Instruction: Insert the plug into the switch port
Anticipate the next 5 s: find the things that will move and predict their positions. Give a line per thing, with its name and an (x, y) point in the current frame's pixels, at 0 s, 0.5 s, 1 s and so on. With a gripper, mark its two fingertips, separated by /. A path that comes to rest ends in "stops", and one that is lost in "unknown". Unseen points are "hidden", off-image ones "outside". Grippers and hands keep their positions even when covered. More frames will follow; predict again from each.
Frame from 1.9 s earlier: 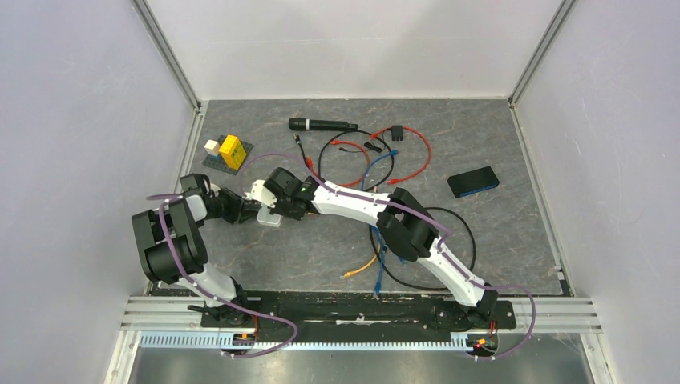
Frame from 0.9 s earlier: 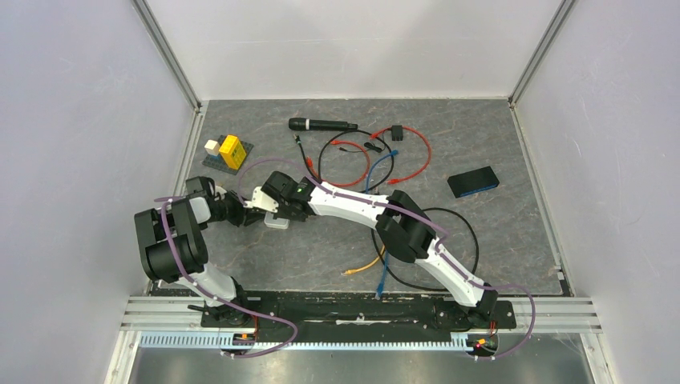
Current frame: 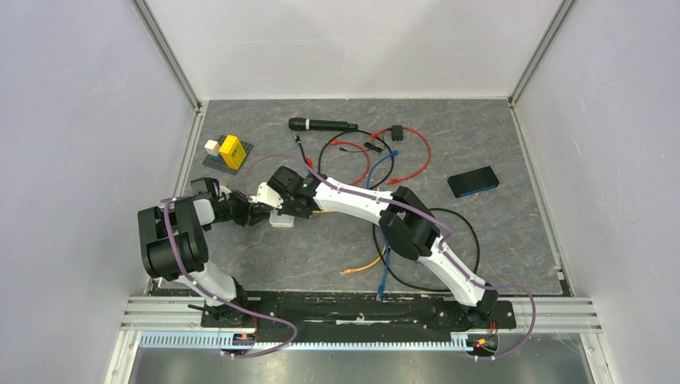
blue ethernet cable: (361, 237) (361, 237) (361, 237) (361, 237) (359, 234) (361, 236) (363, 237) (357, 250) stops
robot's left gripper: (271, 213)/(272, 209) (274, 212)/(275, 208) (273, 212)/(274, 208) (273, 212)/(275, 208) (272, 214)/(274, 209) (270, 216)/(275, 208) (274, 210)/(277, 206) (275, 203)/(277, 200) (266, 200)/(271, 195) (268, 218)/(271, 214) (273, 220)/(274, 219)
robot's right gripper: (303, 212)/(304, 211) (305, 211)/(305, 211) (304, 211)/(304, 210) (304, 211)/(304, 210) (301, 211)/(301, 210) (298, 218)/(298, 217) (299, 217)/(299, 216) (297, 218)/(297, 217) (305, 232)/(306, 222) (309, 232)/(310, 225) (303, 229)/(303, 228)

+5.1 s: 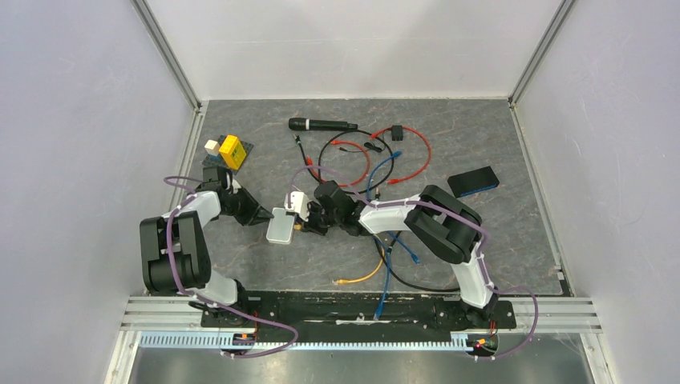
small white network switch: (280, 226) (273, 218) (270, 213) (273, 210) (273, 210) (273, 210) (273, 210) (273, 210) (276, 211) (285, 212) (285, 212)
yellow ethernet cable: (352, 249) (346, 249) (342, 246) (340, 241) (340, 241) (340, 241) (340, 241) (340, 241) (344, 240) (357, 230) (358, 230)
blue ethernet cable: (361, 251) (356, 248) (349, 246) (347, 244) (347, 244) (347, 244) (347, 244) (347, 244) (350, 244) (360, 237) (362, 235)
black ethernet cable: (425, 247) (422, 247) (418, 249) (418, 249) (418, 249) (418, 249) (418, 249) (418, 249) (420, 248) (426, 226) (426, 221)
robot's left gripper: (272, 218)/(273, 217) (267, 208)/(268, 207) (254, 195)/(261, 186) (272, 200)/(285, 190) (283, 209)/(296, 203) (284, 210)/(298, 204) (283, 210)/(297, 204) (282, 211)/(296, 205) (282, 210)/(296, 204) (304, 188)/(315, 184) (323, 187)/(334, 182)
robot's right gripper: (301, 228)/(302, 227) (294, 221)/(294, 220) (291, 219)/(293, 210) (325, 198)/(338, 188) (377, 226)/(390, 224) (363, 213)/(369, 213) (366, 214)/(371, 215) (368, 199)/(375, 200) (373, 191)/(373, 191) (364, 173)/(364, 173) (370, 169)/(370, 169)

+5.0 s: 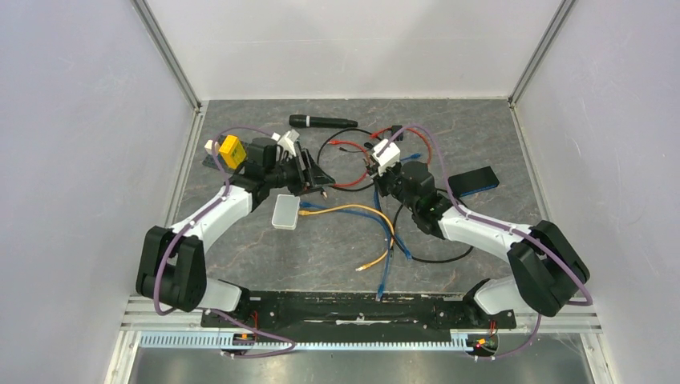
small white network switch: (285, 212) (285, 212) hidden hidden (282, 205) hidden hidden hidden hidden (240, 210) (240, 210)
yellow ethernet cable: (358, 230) (359, 229) (360, 232) (358, 234) (351, 232) (339, 225) (328, 222) (323, 225) (318, 220) (315, 212) (315, 212)
blue ethernet cable: (362, 236) (362, 233) (362, 233) (361, 232) (352, 227) (339, 219) (332, 213) (328, 211) (324, 211) stops
black ethernet cable: (426, 221) (426, 220) (426, 222) (425, 228) (420, 241) (417, 251) (421, 249) (427, 245) (434, 234) (438, 224) (435, 227)
robot's left gripper: (323, 187)/(334, 182) (340, 212)/(354, 207) (354, 217)/(366, 204) (367, 210)/(369, 208) (345, 206)/(345, 206) (321, 202)/(321, 202) (312, 205)/(312, 205) (312, 210)/(312, 210) (310, 216)/(315, 209) (319, 186)/(327, 179) (338, 180)/(347, 177)
robot's right gripper: (370, 169)/(370, 169) (370, 164)/(370, 164) (372, 172)/(372, 172) (370, 177)/(370, 177) (392, 181)/(392, 181) (414, 181)/(414, 180) (431, 176)/(431, 176) (430, 159)/(430, 159) (417, 145)/(417, 145) (378, 163)/(378, 163) (365, 180)/(366, 180)

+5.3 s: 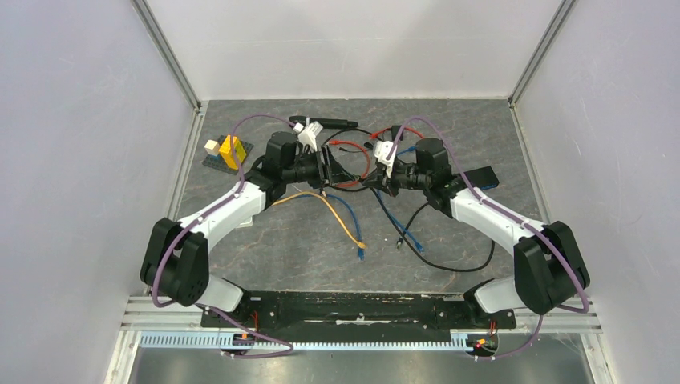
yellow ethernet cable: (315, 212) (315, 212) (315, 212) (315, 212) (315, 212) (315, 212) (311, 225) (308, 237) (307, 242) stops
blue ethernet cable: (395, 195) (395, 195) (395, 195) (392, 195) (387, 195) (381, 195) (371, 195) (363, 194) stops
black ethernet cable: (433, 227) (432, 227) (431, 227) (424, 222) (415, 214) (405, 206) (383, 205) (364, 206) (358, 206) stops
robot's left gripper: (345, 180)/(354, 178) (356, 180)/(356, 180) (357, 180)/(358, 180) (359, 179)/(359, 179) (336, 166)/(343, 167) (244, 177)/(257, 165) (221, 211)/(229, 201) (217, 220)/(218, 219) (225, 220)/(225, 220) stops
robot's right gripper: (363, 181)/(363, 181) (360, 186)/(360, 184) (363, 185)/(363, 178) (361, 185)/(361, 184) (361, 175)/(361, 174) (339, 151)/(339, 150) (291, 190)/(291, 189) (281, 217)/(281, 217) (271, 219)/(271, 219) (266, 218)/(266, 217) (264, 218)/(264, 217)

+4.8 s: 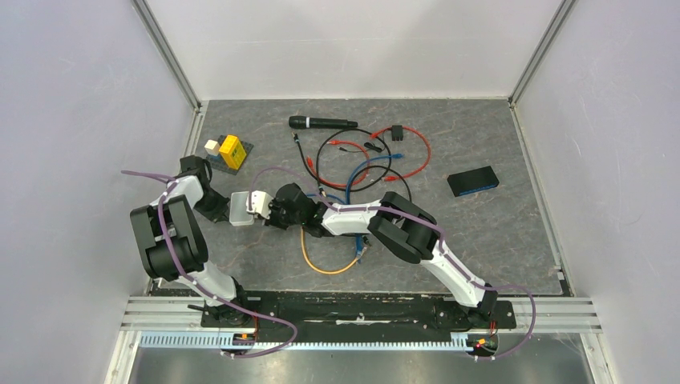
small white network switch: (242, 208) (242, 207) (241, 203) (241, 201) (239, 206) (234, 212) (221, 223) (222, 226) (222, 226) (222, 224) (224, 219)
yellow ethernet cable: (307, 243) (308, 244) (306, 241) (306, 240) (305, 244) (302, 249) (294, 258) stops
blue ethernet cable: (321, 212) (321, 212) (321, 210) (321, 210) (320, 212) (316, 215) (304, 222) stops
black ethernet cable: (354, 206) (353, 206) (351, 205) (351, 205) (349, 207) (345, 210) (335, 217) stops
robot's left gripper: (228, 219)/(228, 219) (229, 216)/(229, 216) (228, 210)/(228, 210) (230, 208)/(230, 208) (227, 207)/(227, 207) (221, 216)/(226, 205) (220, 214)/(227, 197) (226, 213)/(232, 198) (245, 216)/(248, 207) (248, 221)/(251, 212) (251, 213)/(251, 213)
robot's right gripper: (264, 218)/(264, 217) (263, 217)/(263, 217) (259, 214)/(259, 214) (258, 213)/(258, 212) (258, 213)/(258, 212) (254, 225)/(254, 224) (240, 236)/(241, 227) (288, 193)/(296, 177) (319, 200)/(329, 185) (327, 195)/(338, 180) (336, 186)/(349, 172)

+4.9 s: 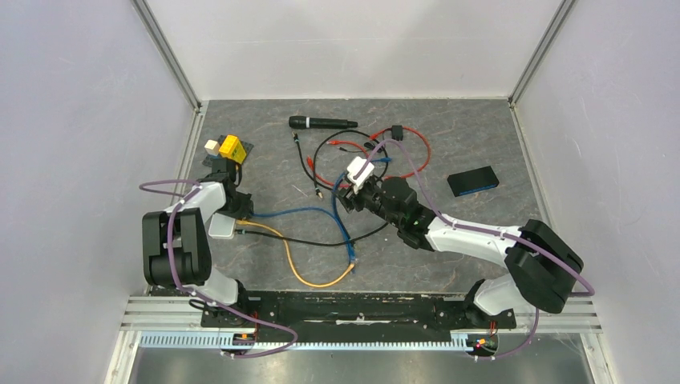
small white network switch: (223, 222) (231, 201) (250, 191) (252, 191) (254, 192) stops
blue ethernet cable: (304, 223) (313, 228) (318, 244) stops
black ethernet cable: (335, 217) (335, 215) (343, 217) (343, 217) (343, 217) (343, 217) (344, 218) (346, 222) stops
black power adapter: (396, 134) (396, 134) (396, 134) (396, 134) (399, 128) (404, 116) (403, 145) (407, 213) (413, 219) stops
robot's left gripper: (251, 215)/(251, 215) (258, 200)/(258, 200) (276, 199)/(277, 198) (269, 192)/(283, 184) (259, 205)/(276, 197) stops
robot's right gripper: (333, 189)/(345, 174) (376, 144)/(393, 137) (393, 128)/(412, 124) (389, 129)/(406, 125) (395, 132)/(404, 131) (414, 95)/(425, 92) (375, 134)/(385, 130) (406, 217)/(415, 215) (394, 214)/(405, 207) (362, 243)/(365, 235) (354, 252)/(356, 244)

